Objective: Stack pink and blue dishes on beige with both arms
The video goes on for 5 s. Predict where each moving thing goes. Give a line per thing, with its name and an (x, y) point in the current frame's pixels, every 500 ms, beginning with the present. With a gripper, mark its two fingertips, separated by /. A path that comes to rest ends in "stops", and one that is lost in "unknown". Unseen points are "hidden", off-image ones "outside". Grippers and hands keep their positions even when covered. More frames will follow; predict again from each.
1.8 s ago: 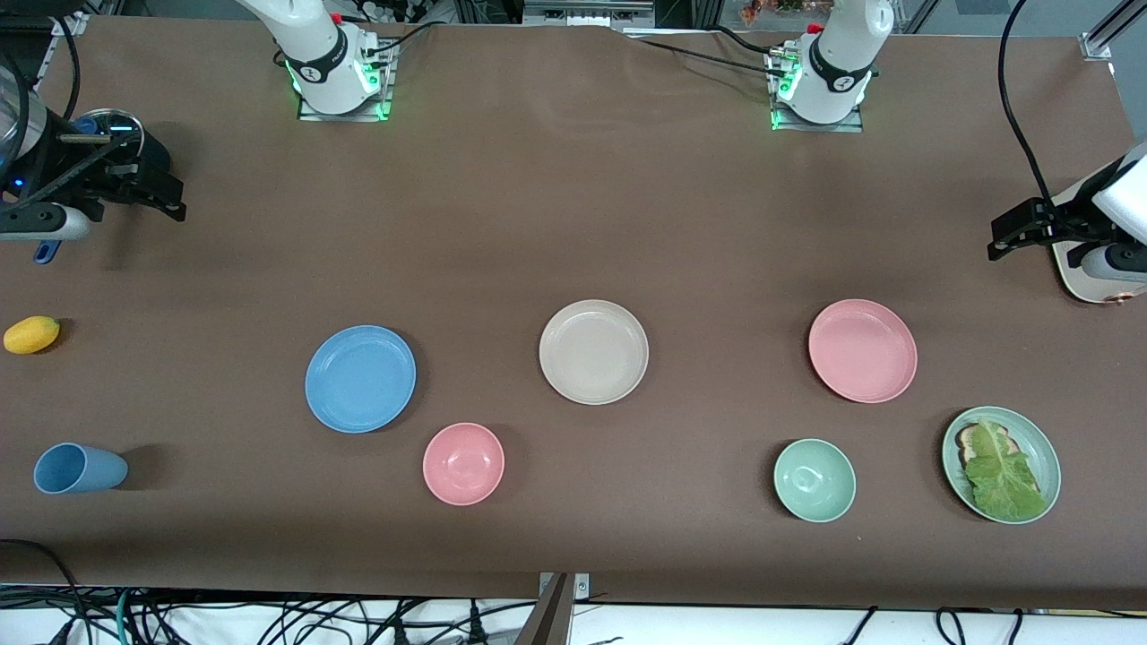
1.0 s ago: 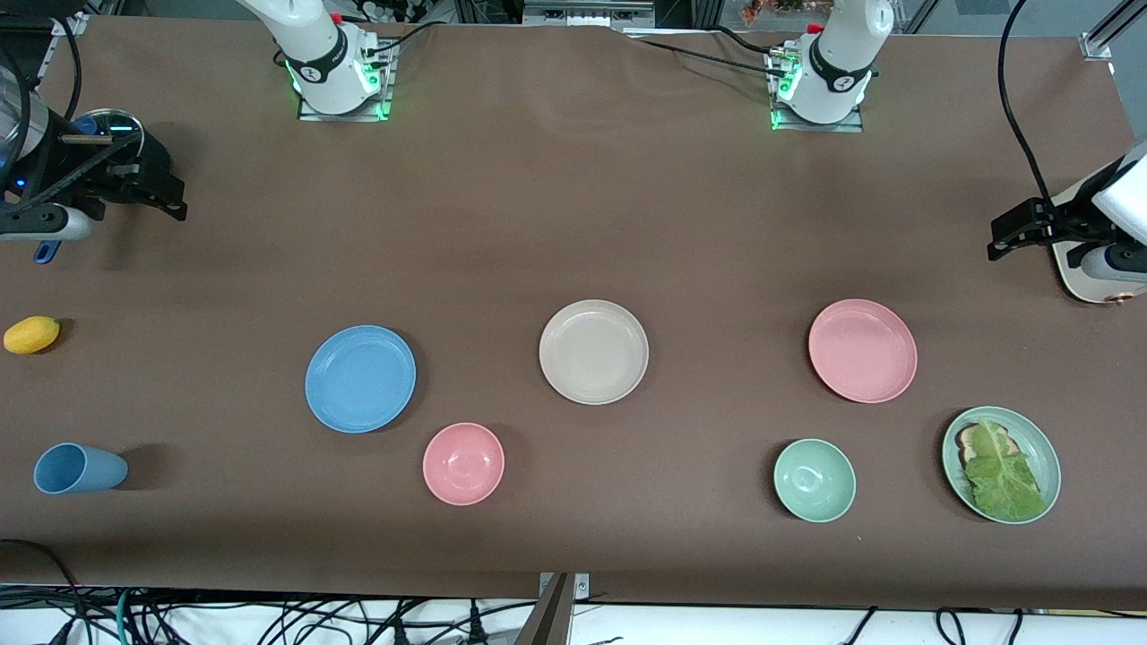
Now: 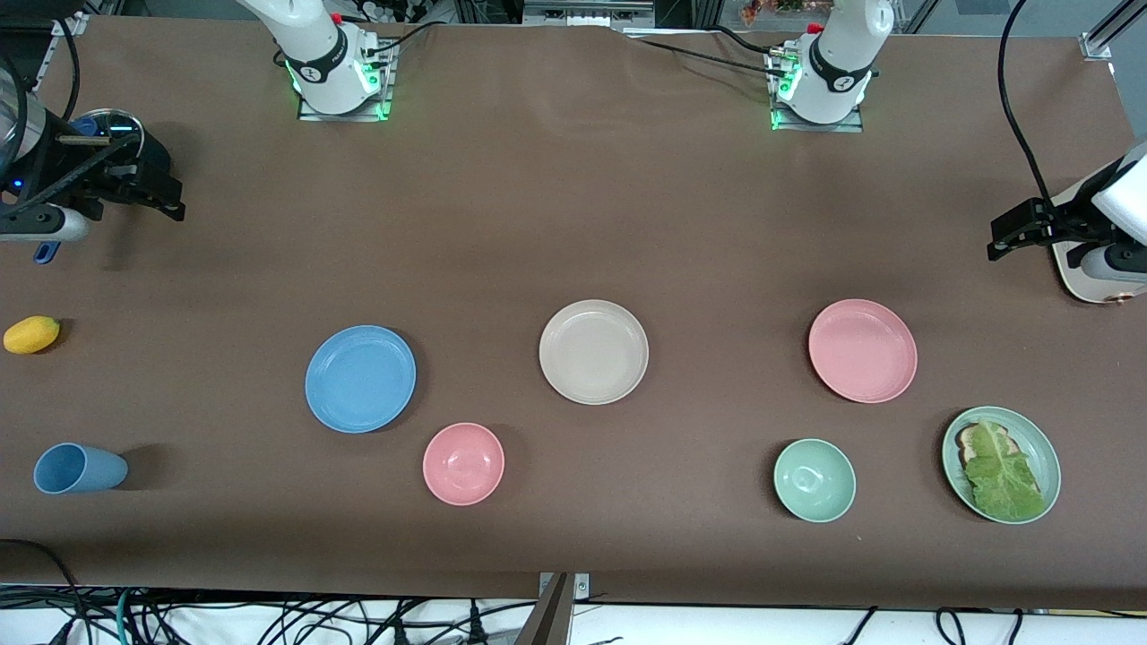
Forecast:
pink plate: (862, 351) (862, 351) (862, 351) (862, 351) (862, 351) (862, 351) (862, 351) (860, 351) (843, 348) (787, 342) (708, 347)
robot's left gripper: (993, 252)/(1066, 259) (993, 252)/(1066, 259) (993, 252)/(1066, 259) (993, 252)/(1066, 259) (966, 278)/(1031, 284) (915, 316)/(966, 320) (903, 347)/(948, 349) (896, 347)/(921, 348) (894, 345)/(897, 345) (830, 332)/(833, 332) (724, 322)/(726, 321)
robot's right gripper: (104, 214)/(179, 215) (104, 213)/(179, 214) (100, 215)/(174, 218) (101, 214)/(174, 217) (103, 214)/(176, 217) (107, 228)/(180, 230) (133, 258)/(201, 260) (182, 290)/(244, 291) (186, 306)/(247, 306) (206, 349)/(262, 348) (250, 379)/(301, 377)

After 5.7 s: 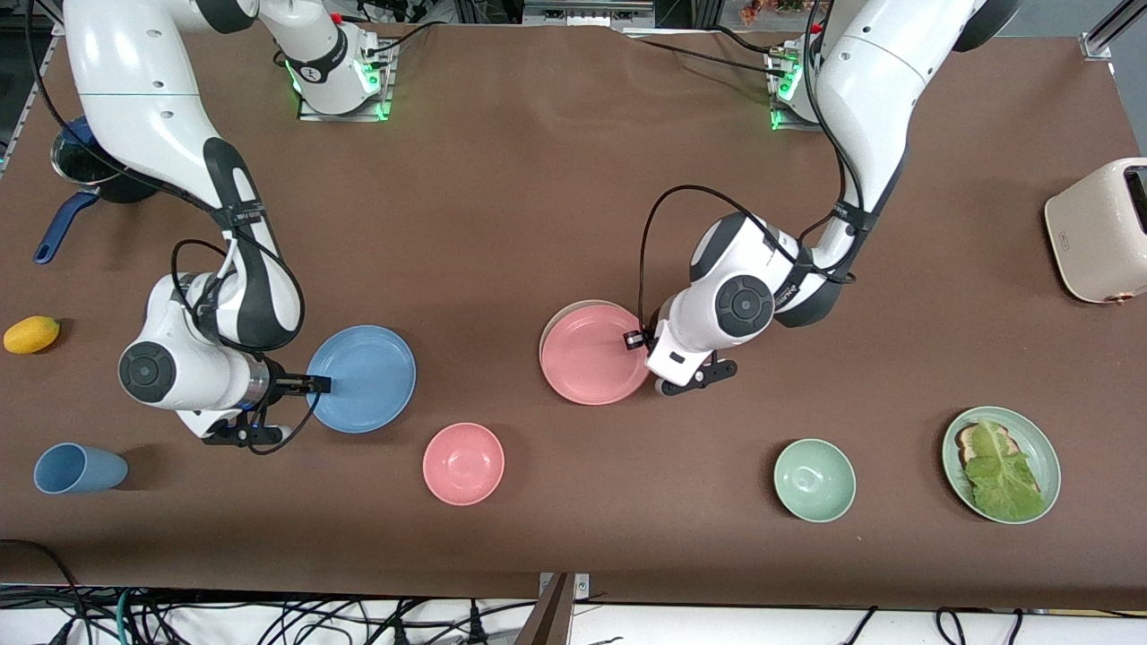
blue plate: (360, 378) (361, 380) (363, 383) (368, 385) (443, 374) (518, 363) (580, 362) (594, 362) (594, 355) stops
robot's left gripper: (640, 336)/(649, 333) (659, 359)/(699, 344) (760, 374)/(805, 358) (849, 366)/(897, 357) (931, 336)/(987, 333) (974, 270)/(1044, 268) (966, 236)/(1033, 234) (968, 234)/(1035, 233) (971, 233)/(1039, 231) (983, 233)/(1053, 231) (984, 233)/(1054, 231)
robot's right gripper: (279, 386)/(323, 386) (290, 384)/(328, 384) (304, 383)/(320, 384) (311, 385)/(314, 385) (320, 387)/(322, 386) (430, 358)/(433, 358) (528, 343)/(530, 344) (544, 345)/(546, 346) (542, 335)/(544, 336) (537, 329)/(539, 330) (500, 331)/(536, 344)

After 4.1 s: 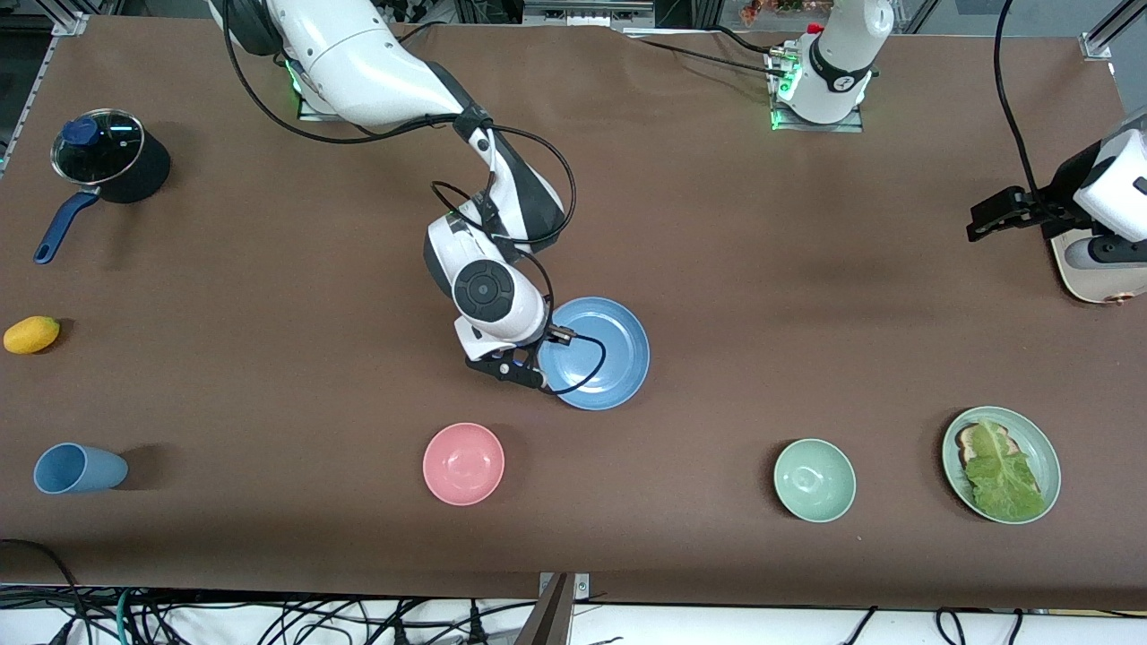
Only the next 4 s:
robot's right gripper: (541, 334)/(543, 334) (534, 329)/(541, 331) (473, 339)/(517, 355) (319, 348)/(379, 360) (226, 279)/(289, 287) (174, 249)/(238, 254) (164, 250)/(232, 254) (142, 247)/(210, 250) (140, 244)/(209, 247)

